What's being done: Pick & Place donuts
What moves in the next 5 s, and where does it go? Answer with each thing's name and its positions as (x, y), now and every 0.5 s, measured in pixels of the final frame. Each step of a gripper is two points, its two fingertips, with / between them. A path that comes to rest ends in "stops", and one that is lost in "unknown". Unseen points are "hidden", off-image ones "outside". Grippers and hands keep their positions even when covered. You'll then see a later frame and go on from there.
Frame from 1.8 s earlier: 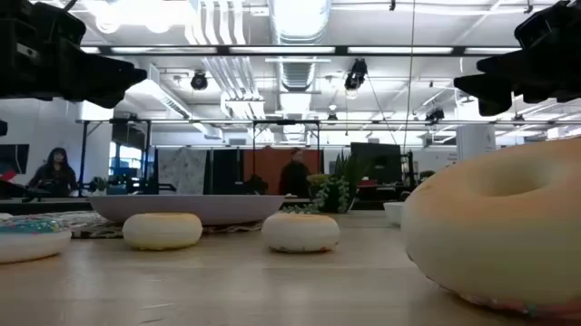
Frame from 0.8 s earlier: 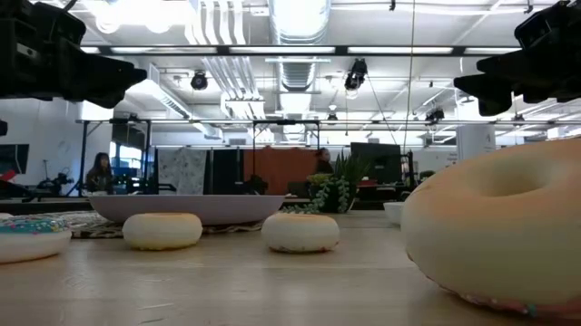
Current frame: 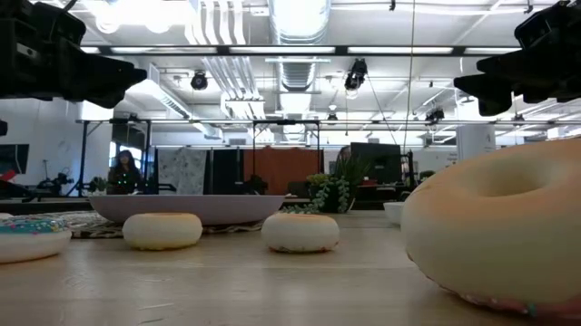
robot's right gripper: (475, 68)/(454, 83) (475, 68)/(455, 84) (465, 58)/(455, 92) (447, 62)/(444, 93) (453, 61)/(450, 95) (555, 102)/(563, 138) outside outside outside outside (501, 175)/(500, 175)

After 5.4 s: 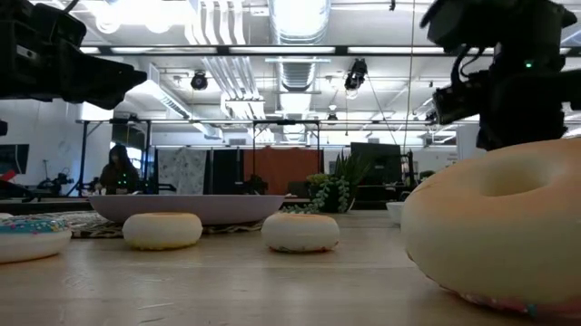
red-iced donut: (0, 223) (0, 223) (0, 223) (0, 223) (0, 223) (0, 223) (0, 223) (0, 223) (0, 223) (4, 223) (32, 155)
robot's left gripper: (142, 88)/(133, 83) (142, 88)/(133, 84) (142, 88)/(133, 84) (139, 60)/(132, 43) (144, 60)/(140, 43) (116, 74)/(114, 60) outside outside outside outside outside
robot's right gripper: (508, 200)/(504, 201) (502, 176)/(489, 178) (540, 123)/(493, 127) (565, 116)/(518, 146) (499, 89)/(465, 129) (522, 104)/(486, 132) (550, 119)/(514, 138) (568, 129)/(524, 145) (572, 133)/(527, 148) (572, 132)/(527, 148) (572, 121)/(528, 140)

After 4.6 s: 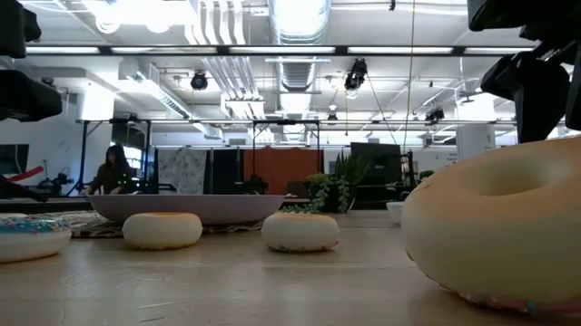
red-iced donut: (5, 224) (42, 130) (79, 36) (193, 38) (211, 50) (215, 70) (227, 81) (230, 80) (239, 133) (222, 174) hidden
robot's left gripper: outside outside outside (182, 24)/(182, 24) (200, 41)/(200, 41) (203, 60)/(203, 60) (216, 74)/(216, 74) (217, 69)/(217, 68) (198, 105)/(198, 85) (164, 90)/(164, 77) (140, 110)/(138, 98)
robot's right gripper: (572, 132)/(527, 148) (575, 118)/(531, 137) (480, 92)/(462, 106) (336, 63)/(331, 85) (266, 51)/(259, 69) (242, 46)/(234, 64) (225, 53)/(219, 68) (233, 69)/(230, 77) (247, 110)/(246, 111) (219, 164)/(221, 168) (224, 175)/(232, 180)

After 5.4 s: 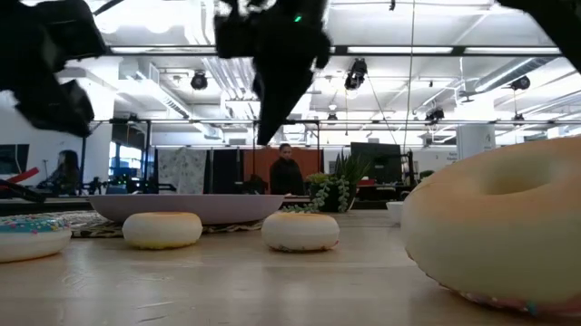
blue sprinkled donut: (22, 240) (22, 240) (22, 240) (71, 191) (160, 144) (202, 184) hidden hidden hidden hidden hidden
yellow-iced donut: (163, 231) (163, 231) (163, 231) (163, 231) (163, 231) (163, 231) (163, 231) (160, 232) (155, 233) (150, 234) (150, 234)
lilac plate: (186, 209) (186, 209) (186, 209) (186, 209) (186, 209) (186, 209) (186, 209) (179, 209) (168, 210) (156, 210) (156, 210)
robot's left gripper: (79, 127)/(68, 113) outside (7, 221)/outside (32, 233)/(28, 234) (194, 148)/(193, 148) (205, 180)/(202, 182) (177, 163)/(166, 157) (203, 210)/(199, 211) (179, 210)/(175, 209) (19, 86)/(2, 71) outside
robot's right gripper: (266, 144)/(264, 146) (332, 116)/(328, 120) (382, 130)/(371, 132) (373, 123)/(364, 122) (353, 89)/(353, 91) (352, 92)/(357, 96) (352, 93)/(356, 96) (351, 93)/(356, 98) (353, 94)/(358, 98) (370, 116)/(369, 116) (369, 115)/(367, 116)

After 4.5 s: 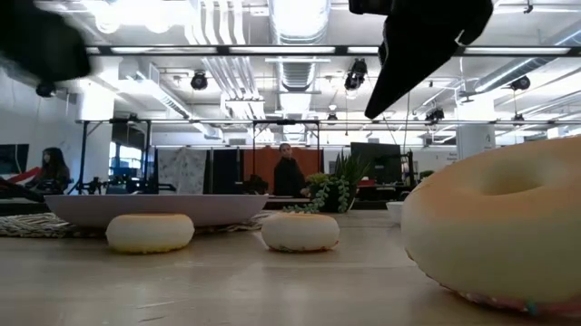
orange-red striped donut: hidden hidden hidden hidden hidden hidden (262, 12) (268, 39) (272, 48) (273, 39) (279, 46)
robot's left gripper: (19, 86)/(2, 71) outside outside outside outside (232, 11)/(232, 11) (272, 10)/(272, 10) (261, 43)/(261, 43) (273, 44)/(273, 44) (272, 35)/(272, 35) (277, 40)/(277, 36)
robot's right gripper: (370, 116)/(369, 116) (369, 115)/(367, 116) (384, 138)/(381, 136) (373, 133)/(371, 134) (323, 59)/(311, 61) (280, 12)/(276, 30) (281, 24)/(278, 40) (293, 31)/(289, 47) (287, 23)/(282, 39) (290, 39)/(285, 50) (287, 50)/(286, 54)

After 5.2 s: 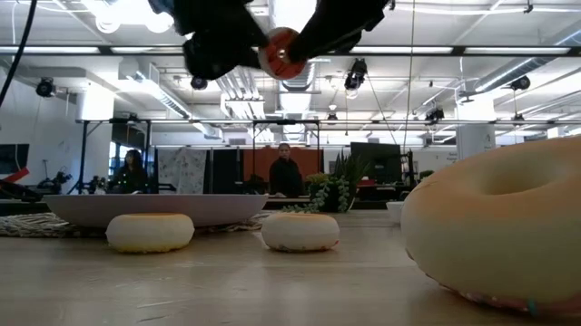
orange-red striped donut: (282, 53) (256, 103) (207, 183) (216, 193) (221, 199) hidden hidden hidden hidden hidden hidden
cream donut with dark sprinkled icing: (300, 233) (300, 233) (300, 233) (300, 233) (300, 233) (300, 233) (300, 233) (300, 233) (292, 204) (270, 133) (247, 62)
robot's left gripper: (262, 62)/(263, 46) (191, 31)/(194, 11) (152, 24)/(155, 6) (124, 14)/outside (116, 23)/(120, 8) (112, 43)/(116, 27) (113, 49)/(117, 31) (113, 48)/(118, 29) (114, 50)/(119, 31) (114, 50)/(119, 31) (131, 33)/(135, 12)
robot's right gripper: (291, 59)/(291, 60) (264, 108)/(265, 111) (217, 183)/(220, 186) (205, 189)/(219, 197) (253, 161)/(258, 163) (295, 90)/(291, 100) (332, 164)/(305, 162) (343, 204)/(320, 200) (326, 250)/(305, 241) (296, 226)/(296, 226) (243, 51)/(243, 51)

